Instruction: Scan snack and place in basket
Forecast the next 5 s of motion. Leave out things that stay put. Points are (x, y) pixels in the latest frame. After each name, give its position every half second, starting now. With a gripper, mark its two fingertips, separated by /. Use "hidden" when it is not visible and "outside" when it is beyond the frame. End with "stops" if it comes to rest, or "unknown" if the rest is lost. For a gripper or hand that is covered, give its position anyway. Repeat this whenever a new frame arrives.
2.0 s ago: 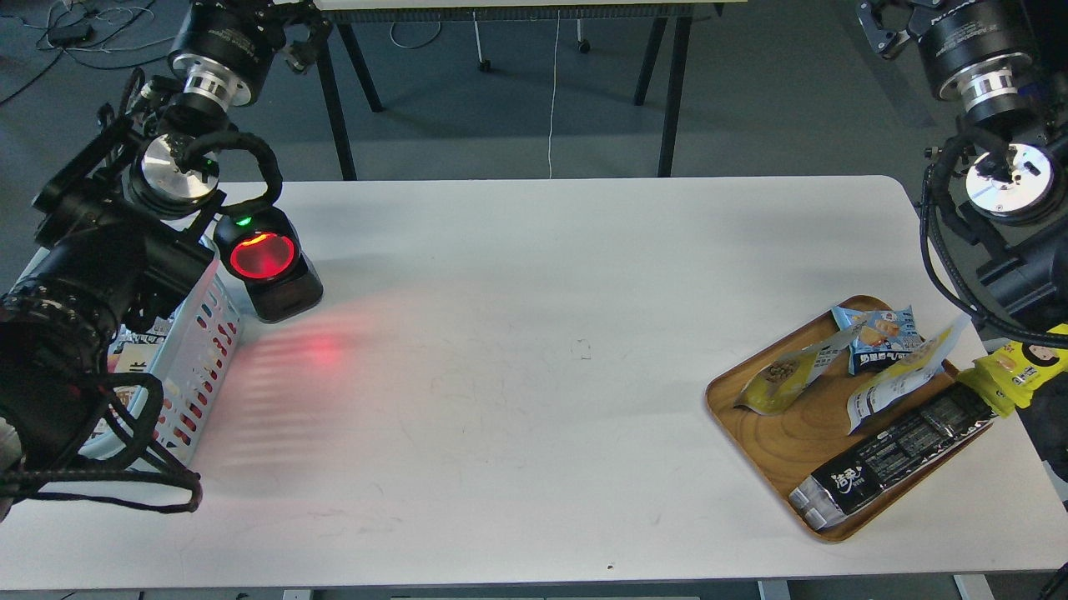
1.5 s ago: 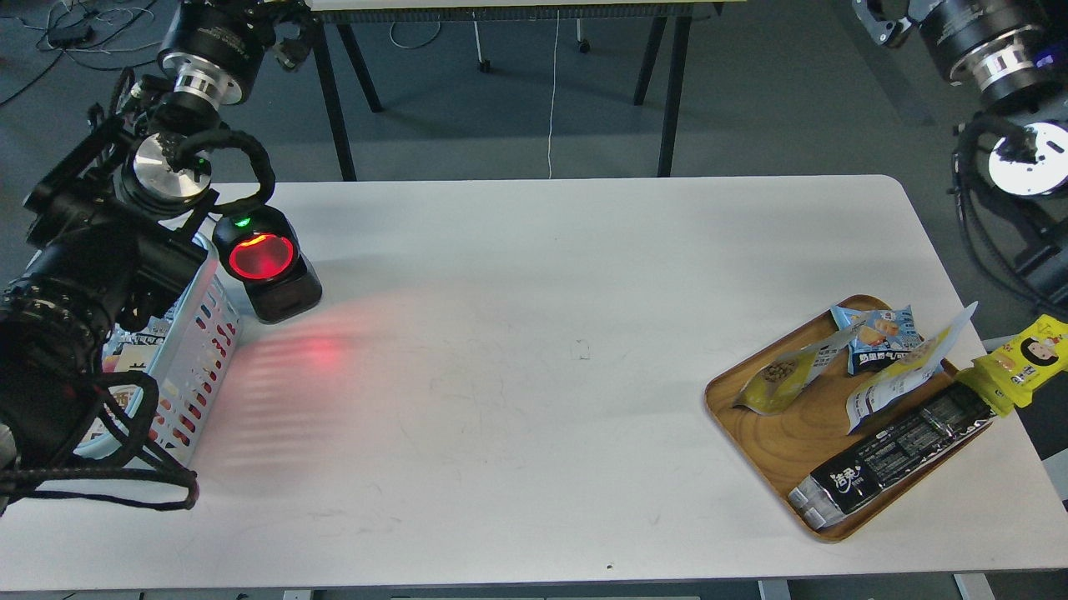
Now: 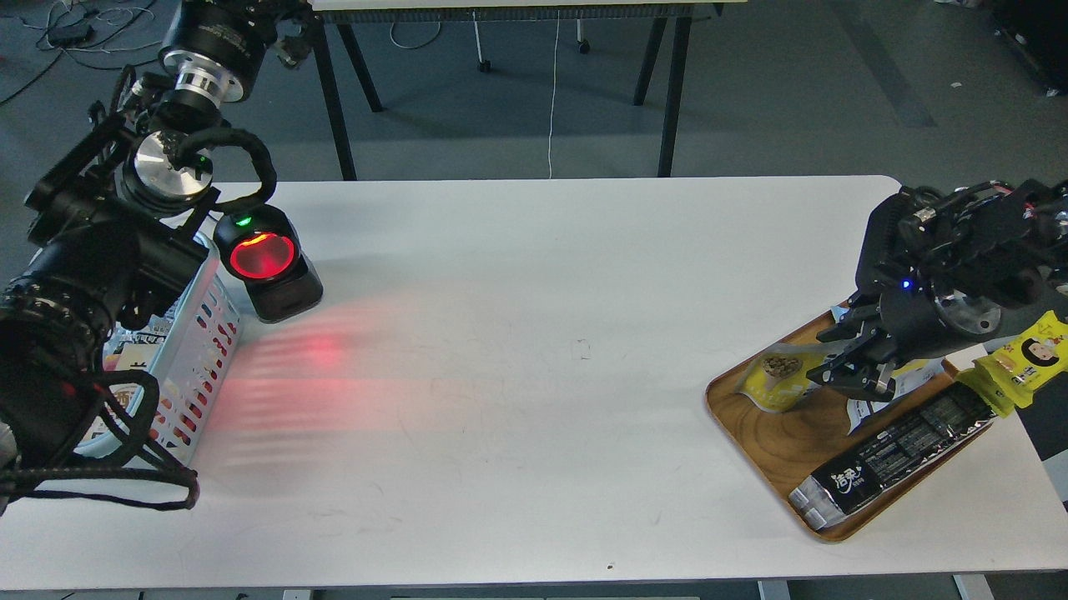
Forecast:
yellow and white snack pouch: (791, 372) (784, 350) (646, 329) (556, 331) (519, 351) (497, 363) stops
robot's left gripper: outside outside outside outside outside outside outside outside (551, 118)/(504, 120) (548, 304)/(511, 245) (507, 348)/(495, 324)
robot's right gripper: (821, 364)/(826, 342) (821, 335)/(821, 335) (686, 290)/(686, 290) (565, 306)/(565, 306) (527, 331)/(527, 327) (517, 301)/(522, 244) (578, 39)/(626, 21) outside outside/(930, 25) outside/(936, 29) outside/(933, 38)

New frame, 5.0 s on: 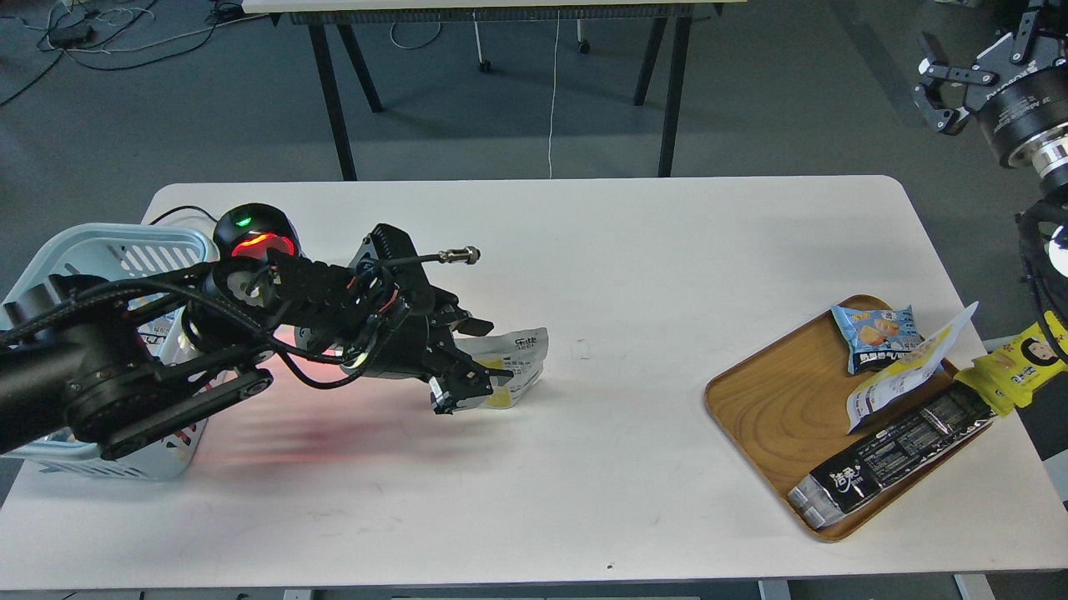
yellow and white snack pouch: (496, 365) (494, 345) (474, 328) (376, 279) (321, 280) (314, 235) (244, 183) (93, 234) (88, 296) stops
robot's left gripper: (505, 345)/(496, 326) (493, 317)/(493, 317) (476, 302)/(476, 302) (355, 237)/(355, 237) (308, 250)/(307, 249) (320, 245)/(320, 244) (179, 80)/(178, 79) (54, 196)/(48, 191) (150, 165)/(82, 135) outside outside
robot's right gripper: outside/(932, 40) outside/(953, 32) outside/(963, 18) outside/(966, 13) outside/(968, 13) outside/(975, 5) outside outside outside outside outside

